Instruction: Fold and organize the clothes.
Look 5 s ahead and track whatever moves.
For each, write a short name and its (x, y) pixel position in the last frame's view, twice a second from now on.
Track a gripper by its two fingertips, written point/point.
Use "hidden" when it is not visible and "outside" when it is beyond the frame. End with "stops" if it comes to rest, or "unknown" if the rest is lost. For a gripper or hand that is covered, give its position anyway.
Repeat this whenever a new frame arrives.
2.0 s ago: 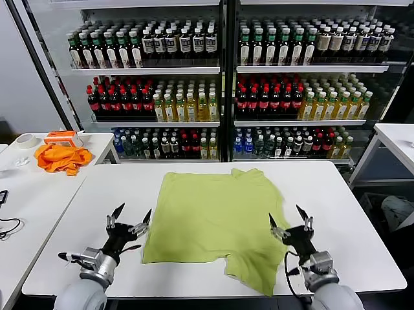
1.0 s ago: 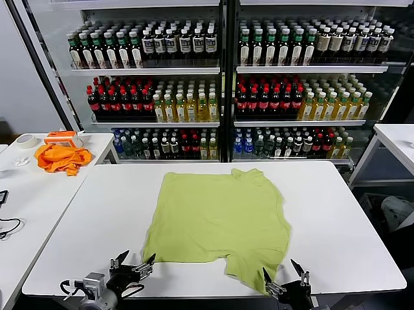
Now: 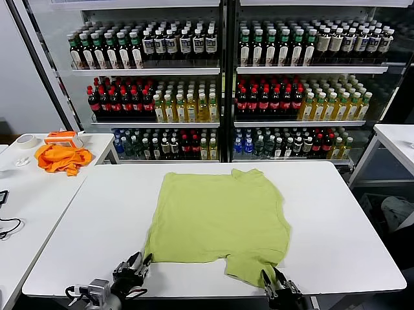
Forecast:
lime green T-shirt: (219, 222) (219, 222) (218, 224) (216, 227) (215, 229) (215, 229) (215, 229) (214, 229) (216, 238) (219, 229) (216, 222)
robot's left gripper: (143, 254)/(152, 256) (152, 253)/(153, 254) (146, 251)/(147, 251) (143, 256)/(144, 256) (142, 257)/(143, 257) (142, 258)/(143, 258) (142, 255)/(144, 255) (141, 256)/(142, 256) (136, 262)/(137, 262) (139, 238)/(140, 238) (143, 225)/(144, 226)
robot's right gripper: (270, 277)/(263, 278) (264, 275)/(263, 275) (271, 276)/(269, 277) (277, 278)/(269, 281) (278, 275)/(254, 281) (268, 276)/(254, 278) (262, 272)/(261, 272) (266, 273)/(264, 273) (272, 281)/(270, 281) (270, 258)/(268, 258) (265, 238)/(263, 238)

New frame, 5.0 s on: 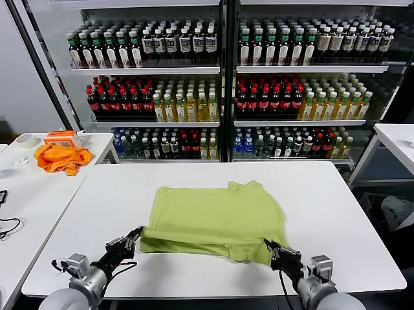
lime green T-shirt: (216, 222) (216, 220) (216, 220) (216, 220) (216, 220) (216, 220) (216, 222) (213, 232) (211, 240) (211, 244) (211, 248)
robot's left gripper: (143, 225)/(144, 226) (147, 218)/(148, 218) (143, 215)/(151, 216) (128, 215)/(148, 218) (131, 233)/(154, 236) (141, 238)/(156, 240) (149, 240)/(152, 241) (142, 247)/(143, 247) (137, 266)/(139, 266) (127, 245)/(142, 249) (125, 220)/(149, 227)
robot's right gripper: (265, 238)/(263, 238) (262, 234)/(260, 234) (269, 230)/(261, 231) (292, 231)/(270, 234) (294, 239)/(269, 243) (284, 246)/(270, 248) (278, 248)/(276, 248) (279, 256)/(277, 257) (280, 274)/(277, 275) (297, 249)/(278, 254) (285, 211)/(260, 215)

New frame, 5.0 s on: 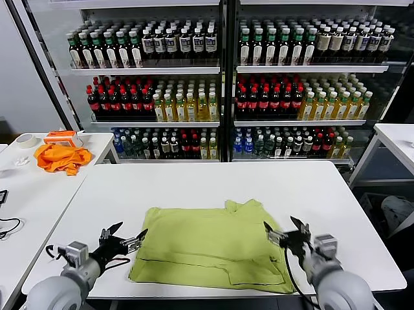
lime green T-shirt: (211, 248) (211, 248) (211, 248) (211, 248) (211, 248) (210, 247) (210, 249) (210, 256) stops
robot's left gripper: (125, 220)/(149, 227) (131, 210)/(153, 215) (137, 205)/(158, 209) (142, 206)/(158, 209) (152, 210)/(156, 211) (151, 204)/(152, 204) (149, 211)/(151, 211) (152, 224)/(154, 224) (151, 231)/(152, 231) (147, 229)/(151, 231) (140, 232)/(159, 235)
robot's right gripper: (285, 211)/(260, 215) (268, 201)/(246, 203) (265, 201)/(243, 202) (262, 203)/(244, 203) (254, 205)/(249, 205) (254, 196)/(252, 196) (258, 211)/(257, 211) (264, 229)/(262, 229) (266, 238)/(264, 238) (271, 242)/(263, 243) (287, 235)/(263, 239)

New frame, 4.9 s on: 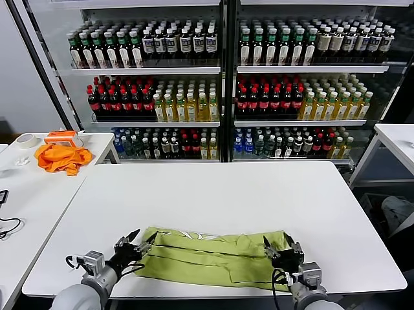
lime green T-shirt: (211, 259) (211, 259) (200, 256) (190, 253) (136, 243) (153, 245) (163, 245) (167, 246) stops
robot's left gripper: (141, 229)/(157, 233) (139, 241)/(159, 241) (150, 241)/(156, 241) (122, 227)/(124, 227) (72, 215)/(74, 215) (120, 211)/(122, 211) (157, 215)/(159, 215) (180, 221)/(181, 221) (191, 221)/(200, 220) (145, 224)/(168, 223) (119, 235)/(144, 234)
robot's right gripper: (285, 235)/(264, 238) (290, 235)/(263, 239) (293, 233)/(265, 237) (293, 230)/(266, 235) (294, 229)/(267, 233) (299, 231)/(272, 235) stops

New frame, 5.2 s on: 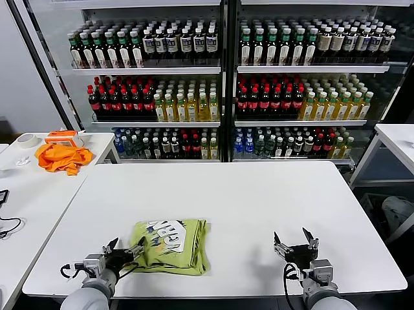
lime green T-shirt: (168, 247) (167, 247) (125, 237) (82, 227) (96, 225) (148, 228) (171, 230) (179, 232) stops
robot's left gripper: (120, 237)/(145, 236) (131, 240)/(143, 240) (133, 235)/(135, 235) (59, 211)/(61, 211) (100, 202)/(102, 202) (175, 214)/(177, 214) (197, 205)/(203, 204) (169, 187)/(189, 187) (134, 189)/(160, 192) (126, 191)/(153, 195) (124, 192)/(151, 196)
robot's right gripper: (302, 231)/(275, 234) (301, 231)/(274, 235) (302, 230)/(275, 234) (299, 229)/(272, 232) (297, 229)/(270, 233) (299, 229)/(272, 233) (306, 222)/(279, 225) (287, 218)/(261, 222) (239, 222)/(215, 225) (229, 228)/(205, 232) (222, 236)/(201, 238)

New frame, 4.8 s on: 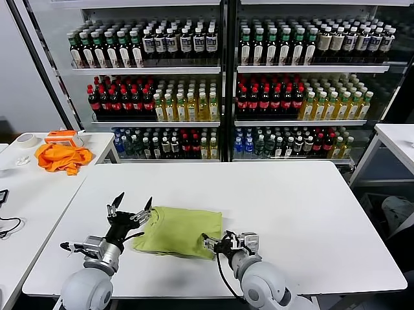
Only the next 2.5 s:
lime green T-shirt: (179, 232) (179, 232) (186, 230) (208, 227) (220, 227) (221, 227)
robot's left gripper: (125, 192)/(152, 196) (125, 193)/(151, 197) (124, 193)/(150, 196) (127, 191)/(153, 195) (128, 186)/(155, 191) (129, 181)/(156, 187)
robot's right gripper: (225, 234)/(202, 236) (216, 238)/(203, 239) (212, 231)/(211, 232) (241, 220)/(240, 220) (263, 215)/(255, 217) (297, 191)/(275, 196)

